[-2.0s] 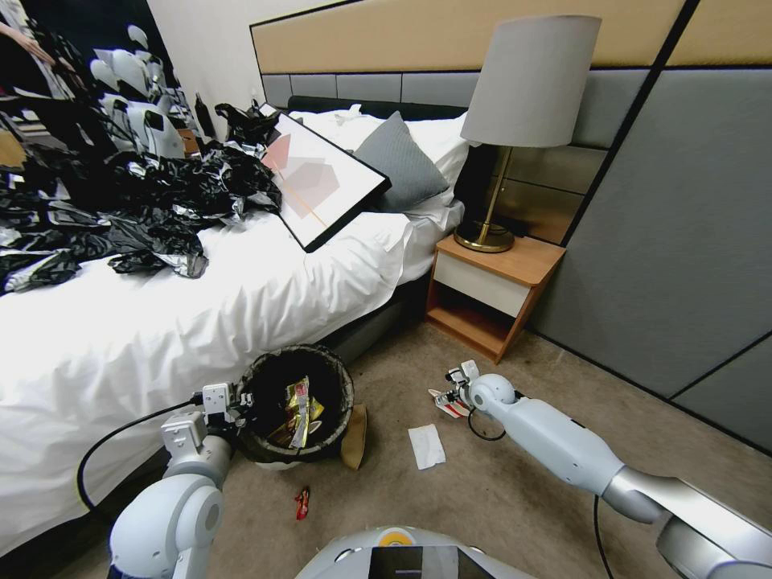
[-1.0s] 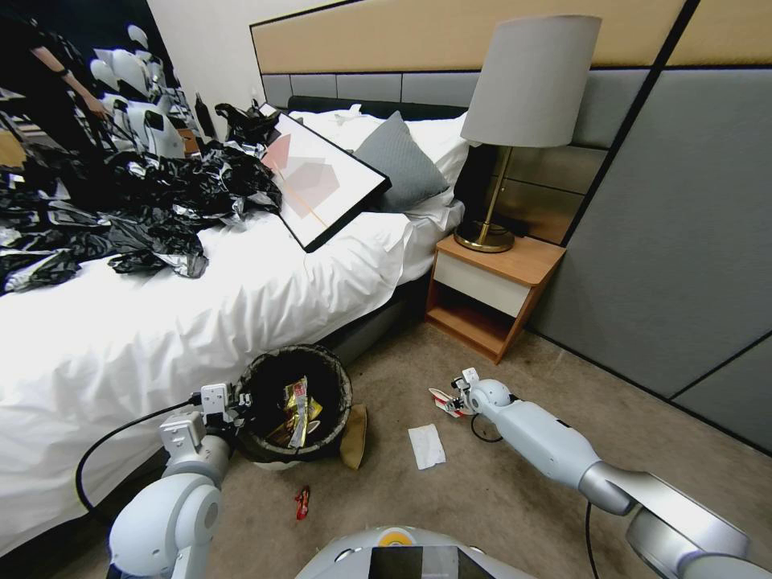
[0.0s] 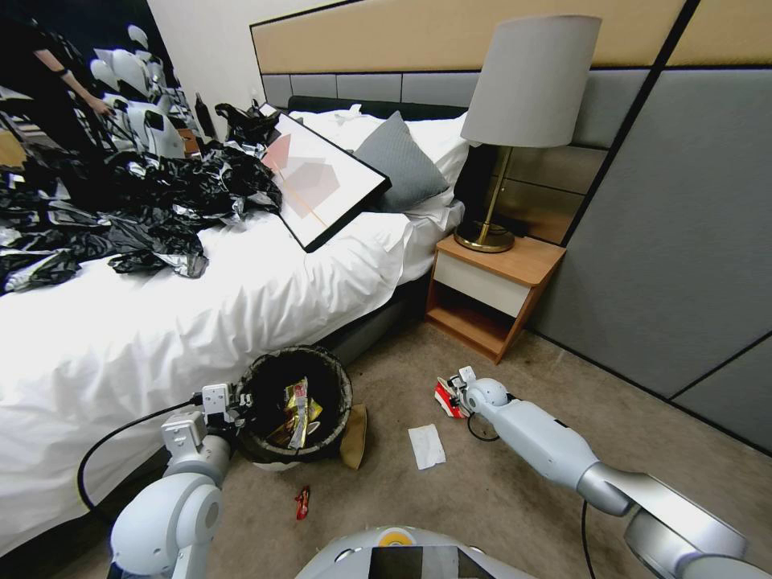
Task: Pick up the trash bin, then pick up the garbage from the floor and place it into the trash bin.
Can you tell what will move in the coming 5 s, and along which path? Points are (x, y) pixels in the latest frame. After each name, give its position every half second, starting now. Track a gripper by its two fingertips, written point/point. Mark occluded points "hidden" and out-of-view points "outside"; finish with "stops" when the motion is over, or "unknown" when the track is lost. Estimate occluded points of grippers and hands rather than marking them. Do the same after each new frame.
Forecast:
red and white paper cup: (452, 398) (441, 364) (408, 345) (360, 337) (320, 337) (310, 366) (307, 379) (301, 422) (299, 421) stops
robot's right gripper: (453, 400)/(452, 400) (439, 379)/(439, 380) (445, 332)/(445, 332) (369, 303)/(368, 304) (319, 345)/(318, 345) (318, 371)/(318, 371) (306, 371)/(304, 373) (294, 369)/(272, 381) (313, 354)/(277, 373) (393, 303)/(359, 313) (452, 292)/(418, 297)

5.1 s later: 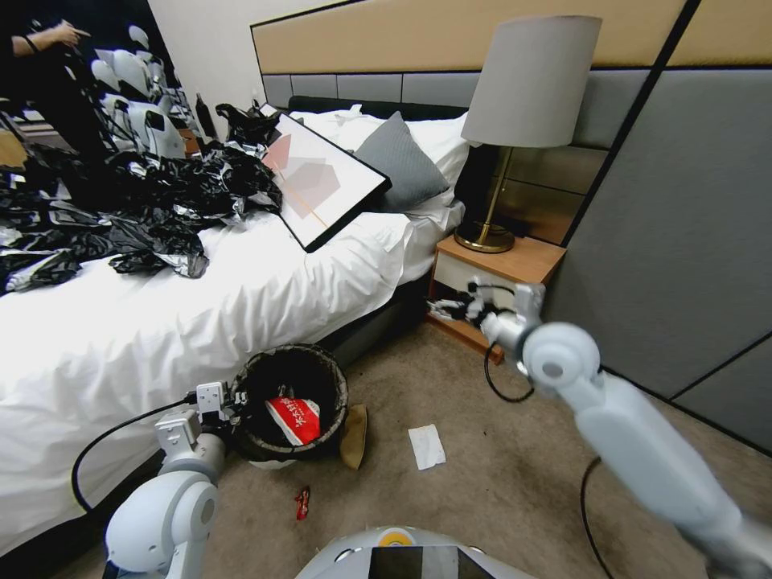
robot's right gripper: (458, 295)/(424, 300) (503, 315)/(465, 319) (486, 350)/(450, 356) (442, 377)/(411, 384) (436, 392)/(408, 398) (446, 414)/(418, 419) (444, 423)/(416, 429) (443, 432)/(415, 439) (430, 439)/(416, 443) (425, 440)/(425, 440) (433, 432)/(433, 432)

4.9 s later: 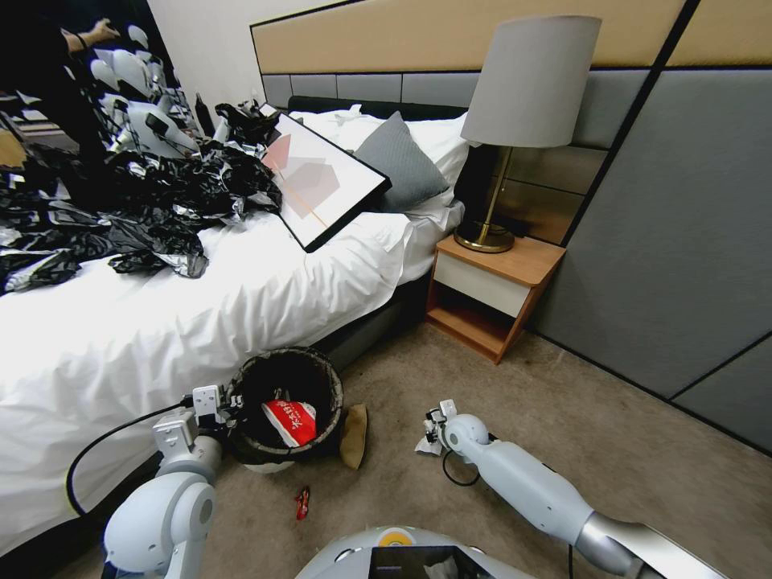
red and white paper cup: (291, 422) (291, 422) (294, 424) (289, 422) (271, 415) (278, 413) (287, 413) stops
white tissue: (429, 440) (428, 404) (411, 368) (403, 347) (410, 349) (410, 348) (382, 341) (336, 348) (289, 366) (274, 385) (281, 403)
robot's left gripper: (236, 387)/(239, 387) (237, 386)/(239, 386) (239, 386)/(241, 385) (242, 385)/(244, 385) (213, 379)/(215, 379) (221, 387)/(223, 386) stops
robot's right gripper: (431, 435)/(430, 435) (428, 398)/(428, 398) (415, 354)/(415, 354) (399, 339)/(399, 339) (407, 341)/(406, 341) (412, 344)/(412, 344) (383, 334)/(383, 334) (310, 324)/(310, 324) (274, 353)/(274, 353) (264, 372)/(264, 372) (271, 367)/(251, 381)

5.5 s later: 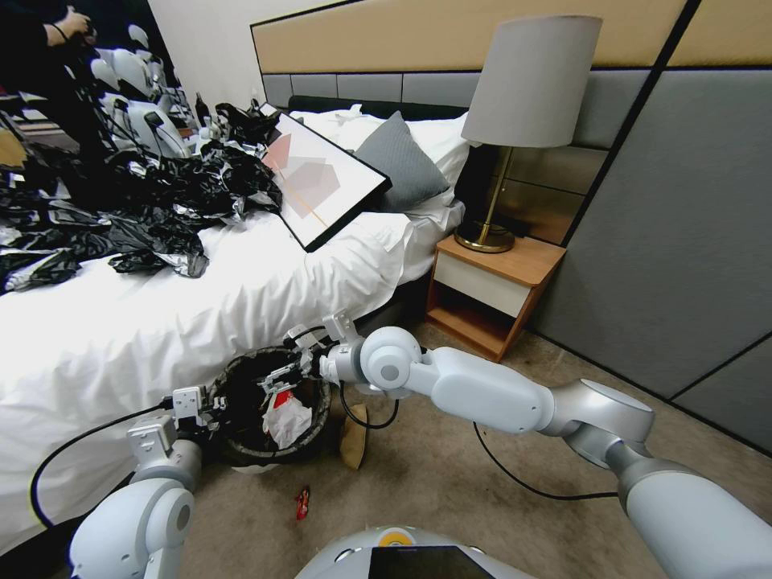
brown paper bag: (353, 437) (353, 437) (353, 437) (353, 437) (353, 437) (355, 436) (364, 435) (381, 434) (400, 434) (423, 437) (434, 439)
robot's right gripper: (289, 357)/(252, 382) (319, 323)/(282, 344) (410, 284)/(375, 294) (471, 266)/(432, 275) (530, 311)/(487, 315) (526, 316)/(483, 319) (526, 317)/(483, 320) (524, 319)/(483, 322) (518, 322)/(477, 325) (517, 323)/(476, 326) (494, 328)/(458, 331)

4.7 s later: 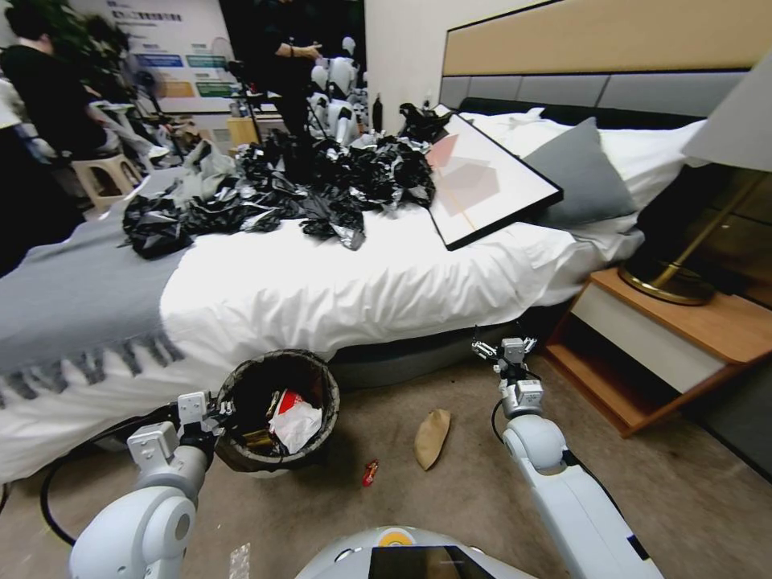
brown paper bag: (432, 438) (435, 439) (435, 439) (435, 439) (440, 442) (461, 451) (463, 450) (460, 450) (462, 450) stops
robot's right gripper: (516, 323)/(475, 327) (471, 340)/(439, 343) (452, 368)/(425, 372) (428, 395)/(401, 396) (442, 419)/(415, 417) (450, 429)/(422, 427) (453, 425)/(425, 423) (449, 421)/(421, 420) (455, 421)/(427, 419) (468, 421)/(438, 418) (467, 419)/(437, 417)

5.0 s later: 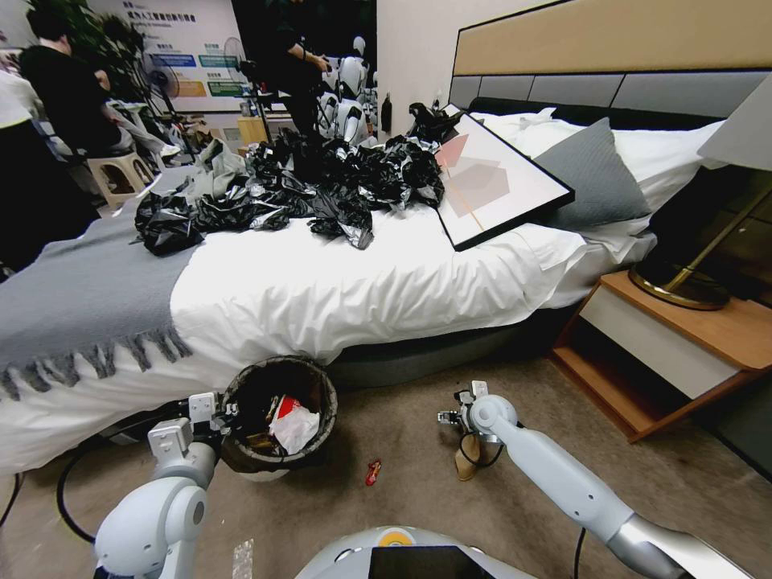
brown paper bag: (467, 450) (468, 450) (466, 444) (477, 447) (482, 448) (485, 449) (487, 450) (478, 402) (448, 355) (386, 364) (324, 374)
robot's right gripper: (467, 419)/(437, 417) (473, 422)/(443, 419) (481, 423)/(451, 420) (483, 426)/(453, 424) (482, 427)/(459, 426) (475, 427)/(469, 426) (475, 425)/(474, 425) (467, 377)/(466, 377) (427, 327)/(426, 327) (352, 308)/(351, 309) (255, 351)/(254, 351)

